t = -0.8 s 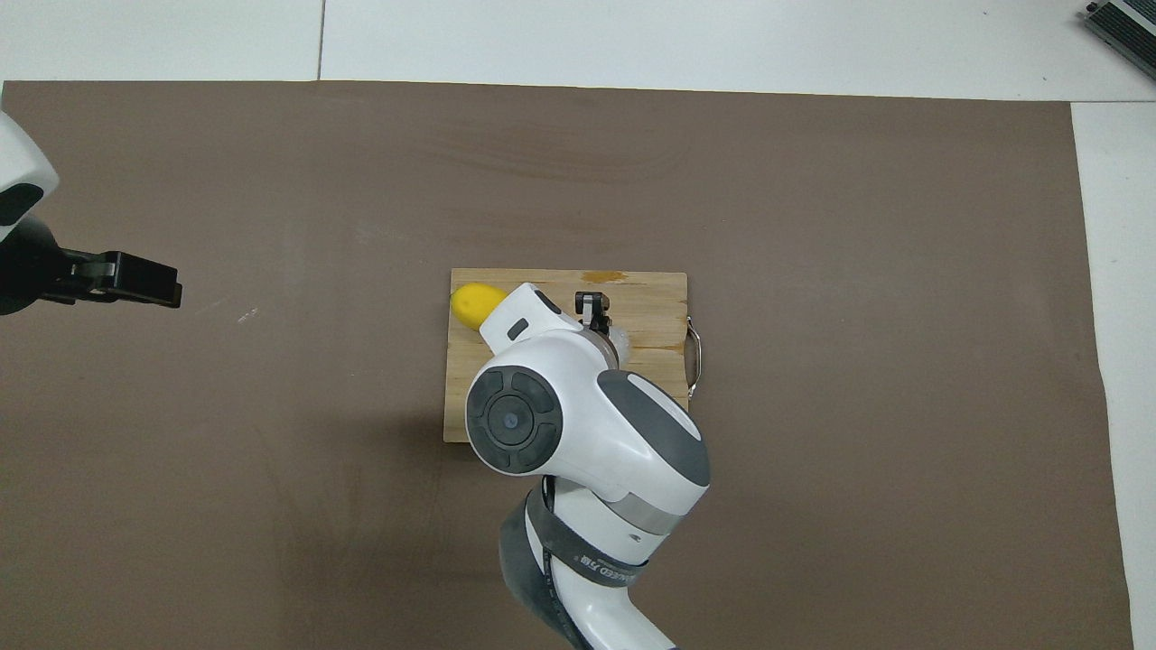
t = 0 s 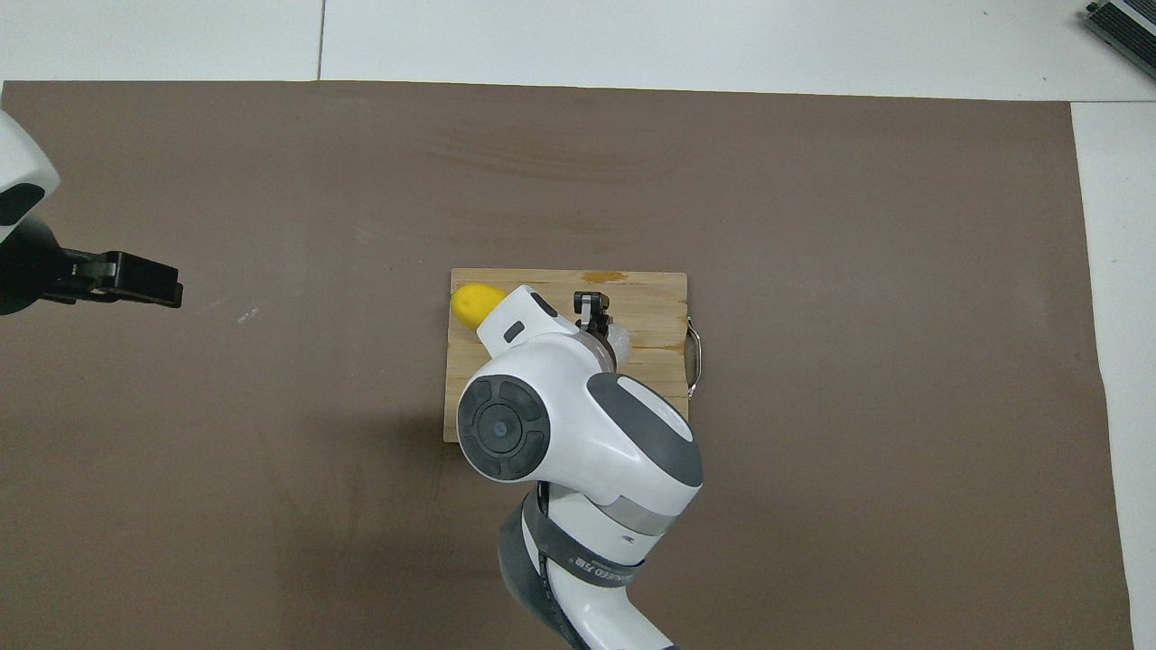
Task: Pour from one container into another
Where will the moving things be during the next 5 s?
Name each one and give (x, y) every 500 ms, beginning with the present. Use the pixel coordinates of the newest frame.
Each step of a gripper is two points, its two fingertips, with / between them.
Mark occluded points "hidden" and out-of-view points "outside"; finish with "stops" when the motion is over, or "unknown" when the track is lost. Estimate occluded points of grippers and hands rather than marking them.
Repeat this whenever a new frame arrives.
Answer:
small clear glass cup: (609, 343) (612, 338) (614, 329) hidden hidden hidden (676, 288) (742, 281) (799, 302) (845, 324) (854, 331)
robot's right gripper: (604, 319)/(603, 364) (608, 314)/(607, 360) (610, 303)/(607, 349) (604, 303)/(600, 349) (609, 301)/(603, 348) (640, 285)/(633, 332) (685, 267)/(678, 313) (735, 266)/(731, 309) (789, 287)/(788, 329) (834, 306)/(834, 347) (840, 314)/(840, 354)

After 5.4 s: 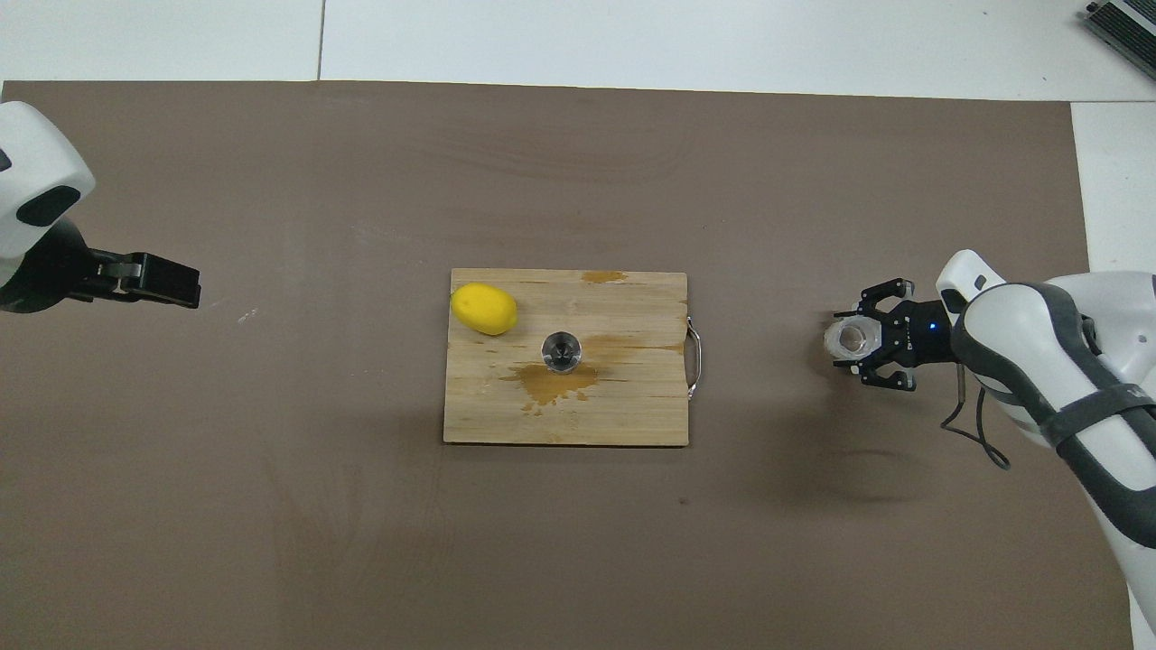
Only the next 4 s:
robot's left gripper: (190, 295)/(90, 290) (190, 295)/(90, 290) (187, 287)/(88, 283) (193, 283)/(93, 278) (195, 280)/(97, 275) (194, 274)/(95, 269) stops
robot's right gripper: (837, 318)/(837, 361) (839, 313)/(839, 372) (852, 298)/(850, 362) (888, 288)/(884, 358) (928, 253)/(905, 327) (992, 242)/(938, 304) (1025, 256)/(942, 284) (1035, 272)/(947, 271) (1063, 299)/(970, 280)

